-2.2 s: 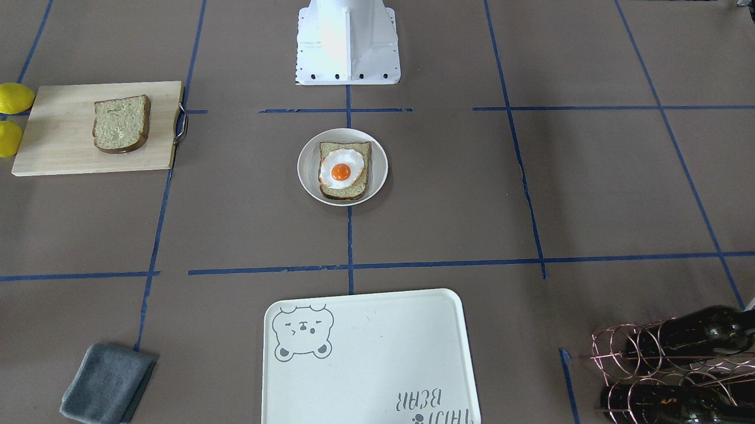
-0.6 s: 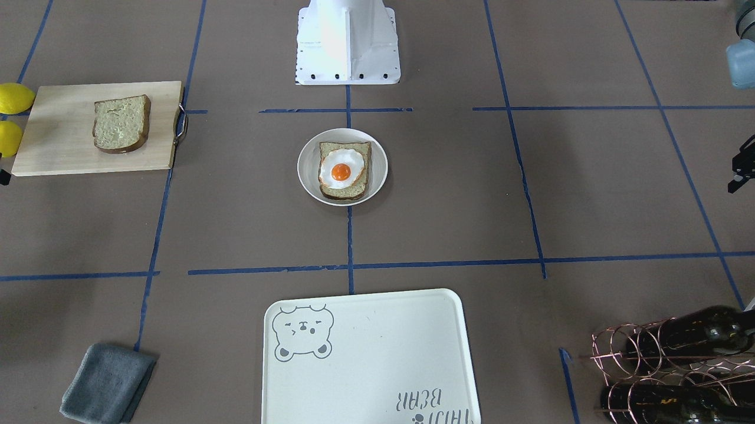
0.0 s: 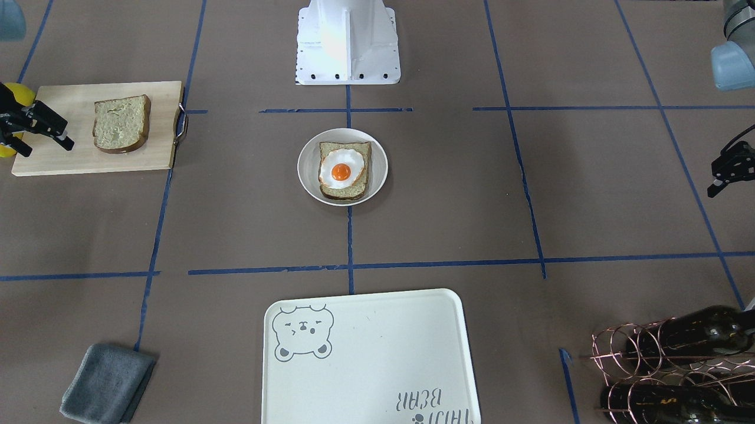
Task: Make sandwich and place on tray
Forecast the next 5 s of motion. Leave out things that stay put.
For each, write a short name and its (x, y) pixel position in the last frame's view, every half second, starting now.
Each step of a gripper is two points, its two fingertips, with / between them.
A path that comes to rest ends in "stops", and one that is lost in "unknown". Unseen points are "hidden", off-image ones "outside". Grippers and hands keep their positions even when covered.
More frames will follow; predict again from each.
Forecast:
plain bread slice: (121, 124) (121, 124) (121, 124) (121, 124) (120, 124) (122, 122) (131, 117) (156, 119) (182, 122) (224, 127) (313, 140)
robot's left gripper: outside/(712, 195) (753, 209)/(702, 190) (753, 210)/(702, 190) (752, 210)/(702, 191) (753, 210)/(702, 191) (753, 210)/(702, 191) (747, 210)/(697, 192) (683, 211)/(640, 196) (584, 205)/(547, 193) (510, 199)/(474, 189) (486, 194)/(450, 184)
robot's right gripper: (70, 149)/(31, 155) (90, 128)/(51, 131) (115, 122)/(78, 126) (113, 123)/(80, 128) (105, 127)/(96, 128) (103, 127)/(101, 127) (112, 119)/(110, 119) (111, 104)/(110, 105) (132, 107)/(131, 108) (200, 126)/(198, 127) (300, 136)/(298, 137)

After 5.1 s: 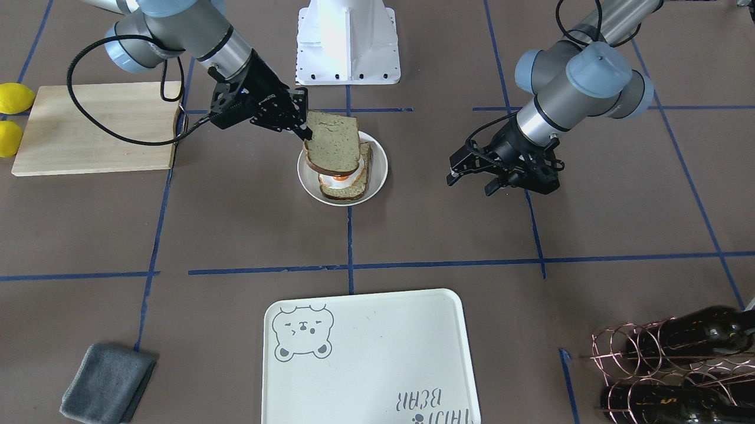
plain bread slice: (333, 143) (338, 152) (343, 162) (348, 171) stops
robot's left gripper: (484, 194)/(449, 184) (480, 194)/(444, 183) (479, 193)/(443, 183) (470, 195)/(435, 185) (426, 175)/(396, 168) (392, 163)/(371, 159) (388, 162)/(371, 159) (388, 163)/(372, 161) (385, 164)/(371, 162) (380, 167)/(376, 166) (379, 167)/(378, 167)
robot's right gripper: (310, 139)/(308, 139) (325, 156)/(323, 156) (327, 168)/(326, 169) (332, 165)/(317, 169) (312, 166)/(274, 175) (282, 181)/(240, 190) (280, 183)/(237, 192) (280, 182)/(238, 191) (280, 180)/(238, 189) stops

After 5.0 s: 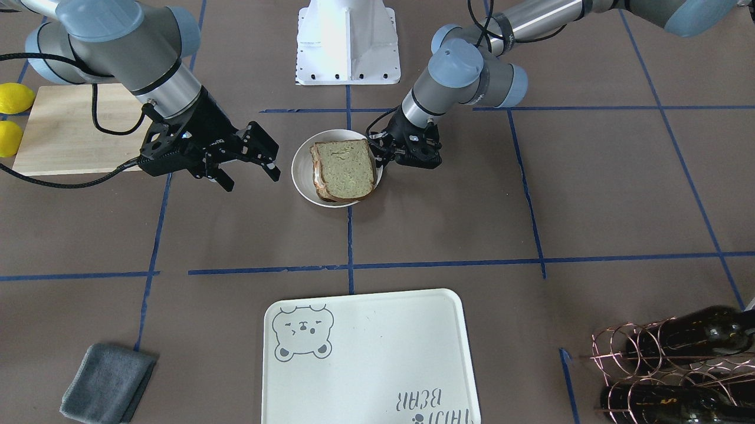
plain bread slice: (346, 168) (354, 209) (362, 250) (375, 292) (390, 335) (399, 364) stops
white round plate: (337, 168) (343, 209) (349, 250) (360, 294) (376, 339) (385, 370) stops
bread slice with fried egg: (339, 171) (343, 211) (347, 250) (358, 293) (373, 338) (383, 368) stops
robot's left gripper: (379, 167)/(377, 167) (394, 181)/(393, 181) (402, 221)/(400, 221) (389, 262)/(388, 263) (399, 312)/(398, 313) (413, 328)/(412, 329) (414, 317)/(402, 331) (432, 285)/(414, 301) (501, 228)/(471, 238) (618, 202)/(575, 204) (754, 181)/(700, 176)
robot's right gripper: (276, 179)/(234, 189) (245, 179)/(203, 187) (196, 181)/(152, 189) (109, 199)/(51, 210) (39, 194)/outside (18, 191)/outside (16, 191)/outside (8, 192)/outside outside outside outside

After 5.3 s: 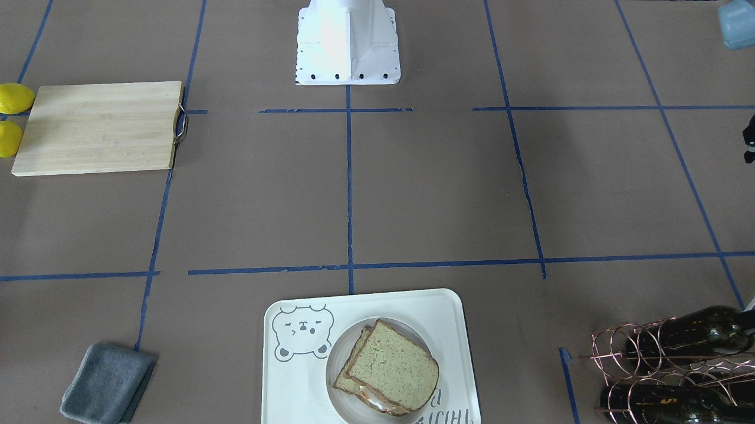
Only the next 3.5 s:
robot's left gripper: outside/(748, 160) outside outside stops

